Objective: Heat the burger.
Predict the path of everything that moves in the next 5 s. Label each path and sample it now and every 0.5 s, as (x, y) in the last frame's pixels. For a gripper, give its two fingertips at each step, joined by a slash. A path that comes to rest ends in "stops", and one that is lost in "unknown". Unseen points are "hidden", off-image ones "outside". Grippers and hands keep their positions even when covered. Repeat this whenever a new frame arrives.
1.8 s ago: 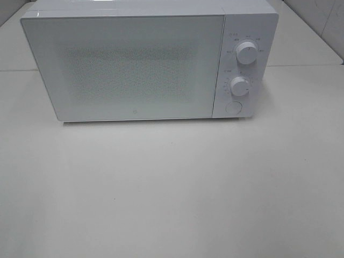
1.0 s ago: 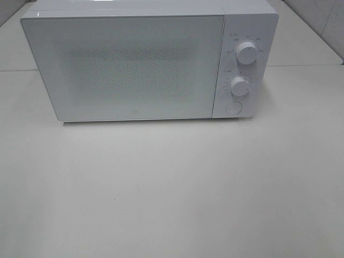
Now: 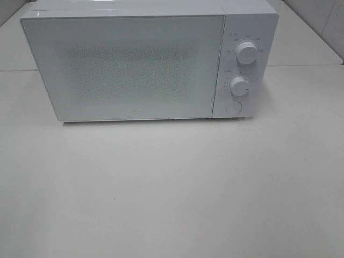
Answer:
black robot gripper: outside outside outside (313, 78)/(299, 95) (295, 89)/(285, 100) (265, 105)/(262, 110) (252, 113)/(251, 117) (241, 113)/(241, 116) (233, 110)/(233, 113) (230, 108)/(230, 111) (228, 106)/(228, 109)

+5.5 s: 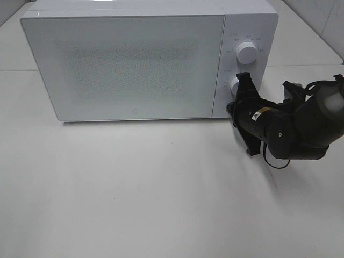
white microwave door: (129, 69) (122, 83) (116, 97) (101, 111) (82, 121) (79, 123) stops
black robot gripper: (228, 106)/(228, 109) (228, 106)/(228, 109) (228, 106)/(228, 109) (228, 106)/(228, 109) (229, 106)/(229, 109) (230, 106)/(230, 109) (234, 107)/(234, 111) (242, 113)/(242, 116) (250, 125)/(250, 130) (243, 151)/(243, 164) (237, 140)/(228, 169)

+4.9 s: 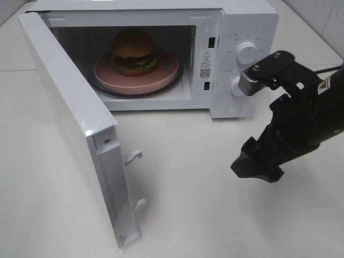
black robot gripper: (245, 146)/(233, 170) (206, 115)/(209, 168) (172, 89)/(175, 132) (156, 80)/(160, 118) (148, 76)/(150, 110) (141, 74)/(142, 108) (138, 73)/(138, 108) (138, 73)/(138, 108) (141, 73)/(141, 108) (141, 72)/(141, 105) (140, 71)/(140, 104)

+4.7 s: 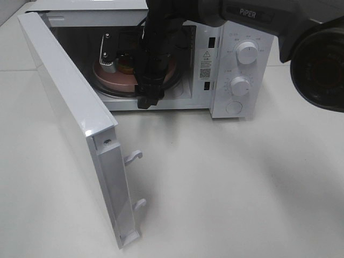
pink plate: (135, 69) (135, 69) (135, 69) (135, 69) (135, 69) (135, 69) (135, 69) (138, 70) (144, 71) (146, 75) (146, 86)
burger: (133, 51) (133, 51) (133, 51) (133, 51) (133, 51) (133, 51) (133, 51) (135, 52) (142, 53) (144, 57) (143, 65)
black robot gripper: (141, 71)/(141, 104) (140, 71)/(139, 104) (138, 71)/(137, 104) (138, 71)/(137, 103) (139, 72)/(139, 104) (141, 75)/(141, 107) (142, 79)/(141, 104) (144, 84)/(144, 98) (149, 86)/(149, 93) (151, 91)/(151, 97) (157, 101)/(157, 108)

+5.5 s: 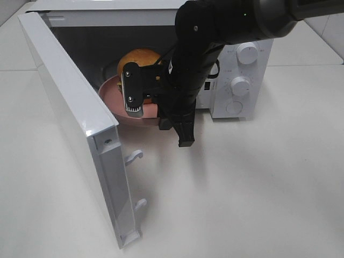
pink plate: (144, 97) (157, 96) (172, 89) (198, 85) (254, 86) (290, 103) (319, 116) hidden hidden hidden hidden
burger: (142, 75) (155, 73) (171, 65) (197, 57) (254, 54) (291, 73) (321, 88) hidden hidden hidden hidden
black robot gripper: (163, 113)/(163, 120) (183, 114)/(184, 121) (206, 109)/(208, 117) (240, 107)/(241, 115) (295, 107)/(296, 116) outside outside outside outside outside outside

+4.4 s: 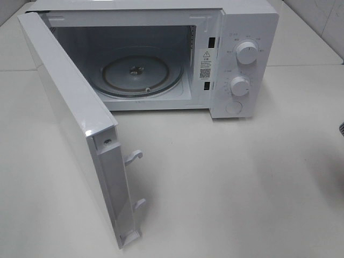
black robot gripper: outside outside outside (343, 167)/(336, 177) (343, 154)/(332, 163) (328, 139)/(337, 162) (340, 118)/(340, 143) outside outside outside outside

